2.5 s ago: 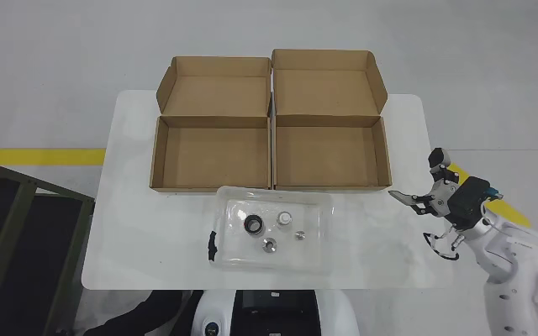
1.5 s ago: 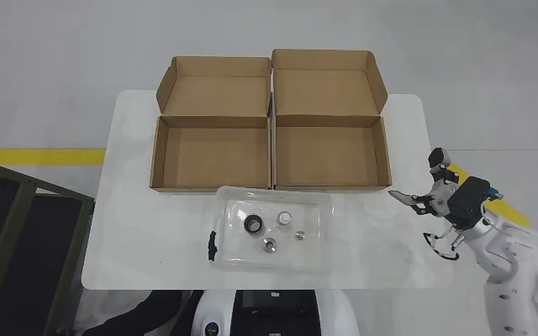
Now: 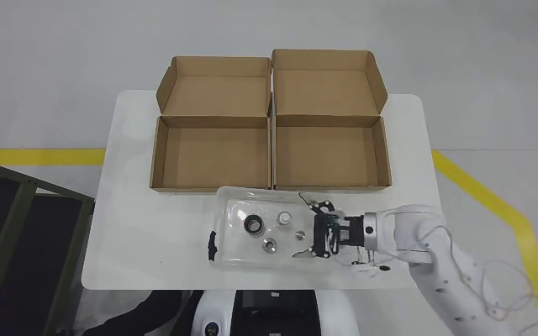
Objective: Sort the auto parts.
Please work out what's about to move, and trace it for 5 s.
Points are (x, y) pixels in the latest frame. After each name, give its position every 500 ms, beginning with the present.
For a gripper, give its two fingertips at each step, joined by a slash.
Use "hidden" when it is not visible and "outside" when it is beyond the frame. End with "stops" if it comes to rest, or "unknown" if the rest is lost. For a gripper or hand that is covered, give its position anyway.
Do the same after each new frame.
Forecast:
small white-capped bottle: (284, 220) (284, 220) (284, 220) (284, 220) (284, 220) (283, 220) (283, 214) (290, 195) (312, 166) (326, 149) (316, 145)
robot's right gripper: (294, 259)/(298, 196) (289, 258)/(289, 198) (283, 257)/(283, 199) (281, 240)/(282, 202) (278, 227)/(279, 211) (278, 229)/(278, 211) (273, 224)/(273, 203) (279, 207)/(280, 183) (301, 178)/(304, 151) (327, 159)/(332, 131) (305, 158)/(311, 134)

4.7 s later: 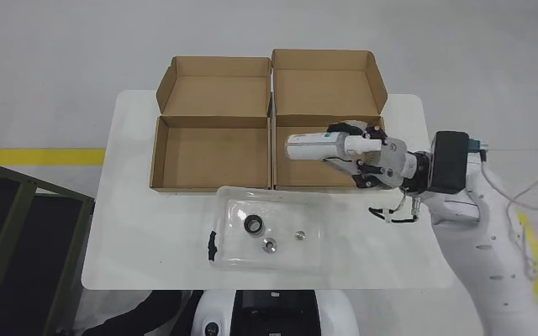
small white-capped bottle: (330, 145) (307, 145) (301, 147) (299, 150) (296, 152) stops
robot's right gripper: (325, 157)/(330, 129) (299, 155)/(304, 133) (288, 153)/(294, 136) (287, 154)/(292, 138) (287, 155)/(292, 141) (287, 159)/(294, 141) (288, 168)/(306, 119) (294, 210)/(306, 149) (298, 245)/(302, 184) (301, 258)/(303, 199) (298, 255)/(299, 208)

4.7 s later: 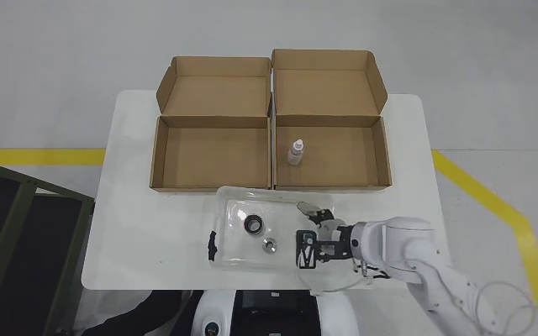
small metal fitting with beige end: (300, 235) (300, 235) (300, 235) (300, 235) (298, 234) (290, 224) (278, 204) (284, 173) (293, 142) (302, 135) (294, 148)
robot's right gripper: (300, 258)/(301, 204) (299, 254)/(298, 211) (298, 250)/(297, 218) (298, 243)/(297, 222) (294, 237)/(293, 228) (288, 225)/(288, 215) (272, 212)/(273, 200) (267, 187)/(270, 173) (290, 148)/(295, 131) (304, 141)/(309, 124) (289, 155)/(292, 140)

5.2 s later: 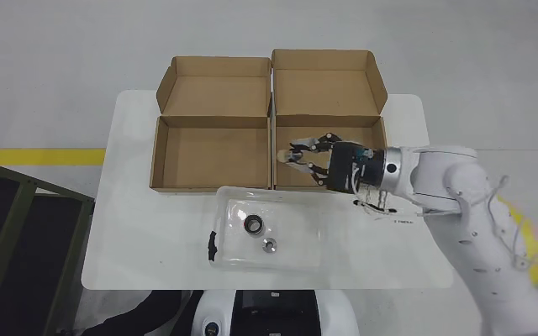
small metal fitting with beige end: (289, 155) (302, 157) (311, 158) (314, 156) stops
robot's right gripper: (287, 160)/(289, 147) (295, 165)/(297, 154) (309, 161)/(312, 153) (312, 157)/(315, 149) (311, 157)/(315, 148) (308, 164)/(320, 134) (311, 176)/(323, 139) (299, 227)/(302, 184) (284, 258)/(279, 216) (274, 262)/(267, 225) (271, 263)/(264, 232)

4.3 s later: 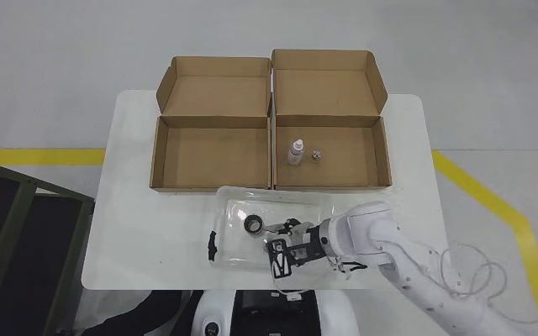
silver cylindrical coupling: (269, 245) (269, 245) (269, 245) (269, 245) (268, 245) (265, 240) (266, 227) (273, 196) (289, 164) (301, 144) (286, 157)
robot's right gripper: (276, 264)/(269, 224) (272, 262)/(265, 230) (270, 262)/(262, 233) (268, 256)/(263, 235) (265, 255)/(260, 237) (263, 252)/(259, 232) (262, 239)/(260, 217) (267, 210)/(267, 185) (279, 177)/(282, 149) (298, 148)/(305, 118) (306, 149)/(312, 118)

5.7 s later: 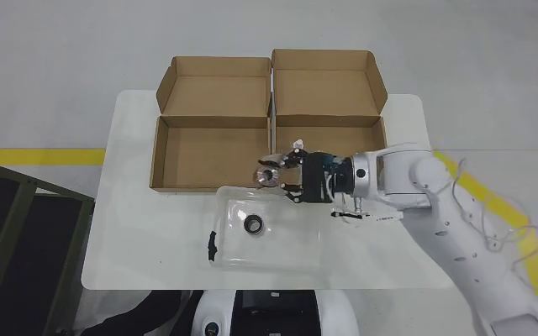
silver cylindrical coupling: (266, 176) (248, 181) (231, 176) (221, 172) (214, 169) (217, 169) (220, 168) (221, 168) hidden (221, 168) (221, 168)
robot's right gripper: (259, 187)/(259, 163) (241, 193)/(242, 172) (226, 187)/(226, 167) (211, 178)/(212, 160) (206, 175)/(208, 158) (206, 175)/(209, 159) (212, 175)/(215, 157) (203, 181)/(209, 131) (206, 197)/(210, 138) (234, 229)/(238, 165) (251, 252)/(250, 190)

